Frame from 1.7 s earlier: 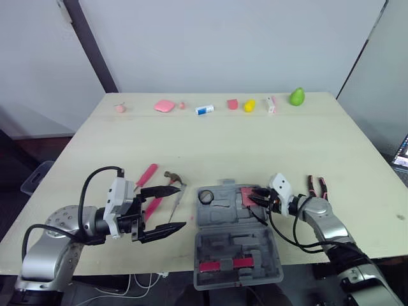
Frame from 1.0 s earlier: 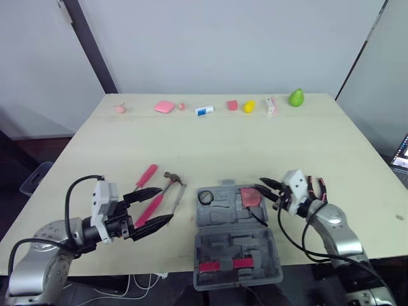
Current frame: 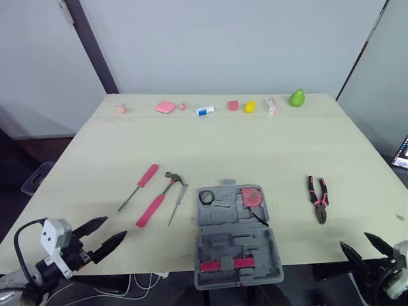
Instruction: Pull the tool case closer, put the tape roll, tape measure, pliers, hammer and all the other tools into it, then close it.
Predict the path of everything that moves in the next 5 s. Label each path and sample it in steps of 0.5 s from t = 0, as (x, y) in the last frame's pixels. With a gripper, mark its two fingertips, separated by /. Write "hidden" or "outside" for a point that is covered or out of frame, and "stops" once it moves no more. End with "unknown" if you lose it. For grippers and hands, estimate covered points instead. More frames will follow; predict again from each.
pink and black pliers: (319, 199) (319, 199) (319, 199) (319, 199) (319, 199) (319, 199) (318, 199) (317, 198) (302, 187) (253, 197) (233, 207)
left gripper: (108, 217)/(127, 231) (117, 214)/(135, 229) (132, 202)/(149, 220) (153, 193)/(166, 216) (177, 189)/(182, 219) (200, 185)/(199, 222) (201, 186)/(200, 223) (202, 186)/(200, 224) (197, 187)/(194, 224) (180, 186)/(178, 222) (169, 188)/(167, 222)
right gripper: (340, 242)/(364, 233) (338, 234)/(362, 224) (325, 231)/(345, 215) (314, 225)/(334, 211) (310, 215)/(333, 208) (306, 205)/(331, 205) (311, 206)/(327, 205) (316, 207)/(322, 205) (304, 198)/(309, 194) (263, 204)/(266, 194) (244, 211)/(246, 201)

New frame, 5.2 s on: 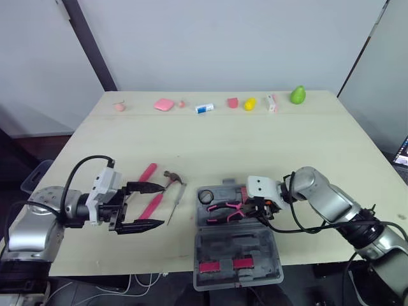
pink and black pliers: (233, 212) (226, 213) stops
left gripper: (166, 189)/(164, 222) (163, 187)/(163, 219) (163, 186)/(163, 218) (164, 187)/(164, 220) (164, 190)/(164, 222) (163, 192)/(163, 225) (163, 195)/(163, 228) (161, 183)/(167, 210) (133, 194)/(147, 214) (128, 202)/(144, 222) (124, 211)/(141, 231)
right gripper: (243, 214)/(244, 205) (237, 216)/(239, 207) (234, 218)/(234, 207) (226, 206)/(225, 196) (225, 208)/(225, 201) (225, 210)/(226, 207) (227, 208)/(227, 206) (242, 177)/(242, 175) (310, 210)/(324, 201) (325, 224)/(342, 212) (339, 237)/(360, 222)

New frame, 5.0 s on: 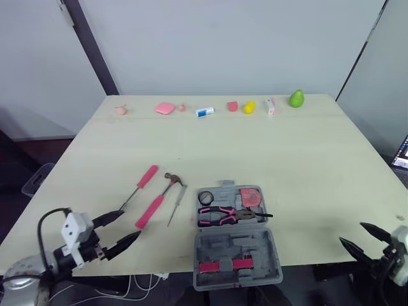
grey tool case: (237, 237) (237, 237) (237, 237) (237, 237) (237, 237) (237, 237) (237, 236) (238, 227) (236, 220) (235, 217) (234, 216)
pink and black pliers: (226, 215) (226, 215) (226, 215) (226, 215) (226, 215) (226, 215) (228, 213) (230, 207) (229, 201) (228, 198) (228, 197)
pink tape measure: (251, 197) (251, 197) (251, 197) (251, 197) (251, 197) (252, 197) (253, 196) (255, 190) (254, 186) (253, 183) (253, 183)
black tape roll: (206, 197) (206, 197) (206, 197) (206, 197) (206, 197) (207, 197) (208, 196) (212, 189) (211, 184) (210, 182) (211, 180)
left gripper: (124, 211)/(141, 231) (151, 217)/(159, 228) (178, 222)/(178, 224) (185, 228)/(185, 230) (193, 232)/(193, 234) (202, 230)/(202, 232) (204, 227)/(204, 229) (206, 218)/(206, 220) (206, 212)/(206, 214) (205, 209)/(205, 211) (205, 206)/(205, 208)
right gripper: (339, 237)/(360, 222) (310, 229)/(320, 220) (280, 220)/(280, 218) (274, 223)/(274, 221) (268, 226)/(268, 224) (267, 226)/(267, 224) (265, 225)/(265, 223) (267, 219)/(267, 217) (264, 213)/(264, 211) (263, 210)/(263, 208) (262, 209)/(262, 207)

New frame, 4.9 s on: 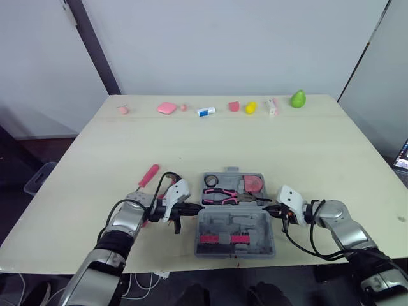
left gripper: (205, 207)/(205, 208) (204, 206)/(204, 208) (204, 206)/(204, 208) (203, 206)/(203, 208) (203, 206)/(203, 208) (200, 206)/(200, 207) (185, 204)/(186, 206) (160, 207)/(164, 211) (95, 231)/(115, 244) (93, 228)/(114, 243) (130, 210)/(152, 221)
right gripper: (263, 210)/(263, 208) (261, 207)/(261, 205) (261, 206)/(261, 204) (260, 206)/(260, 204) (260, 206)/(260, 204) (263, 206)/(264, 204) (280, 202)/(281, 200) (301, 205)/(305, 201) (334, 237)/(355, 221) (344, 242)/(365, 228) (309, 225)/(324, 202)

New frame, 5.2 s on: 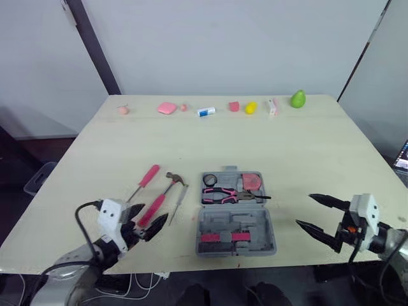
clear tester screwdriver: (178, 203) (178, 203) (179, 203) (170, 221) (164, 228) stops
left gripper: (145, 204)/(168, 213) (172, 200)/(196, 203) (179, 198)/(183, 198) (169, 216)/(173, 216) (164, 222)/(168, 223) (158, 221)/(171, 221) (154, 210)/(177, 216) (155, 197)/(178, 208) (154, 219)/(179, 204) (156, 223)/(177, 208) (159, 223)/(172, 215)
right gripper: (296, 220)/(309, 195) (281, 214)/(291, 187) (279, 221)/(287, 190) (272, 224)/(276, 190) (269, 225)/(272, 190) (267, 224)/(271, 189) (266, 223)/(270, 188) (265, 222)/(268, 188) (264, 219)/(268, 185) stops

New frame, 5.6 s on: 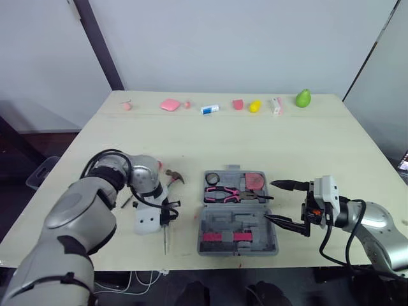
clear tester screwdriver: (166, 228) (167, 221) (169, 215) (172, 211) (170, 219) (173, 222) (173, 222) (171, 221) (168, 220) (171, 213) (180, 203)
left gripper: (163, 223)/(168, 223) (166, 217)/(170, 218) (169, 211)/(173, 214) (170, 207)/(175, 208) (169, 213)/(174, 214) (162, 214)/(180, 217) (165, 219)/(186, 220) (166, 219)/(183, 221) (166, 217)/(176, 219) (173, 208)/(177, 211) (183, 198)/(186, 201)

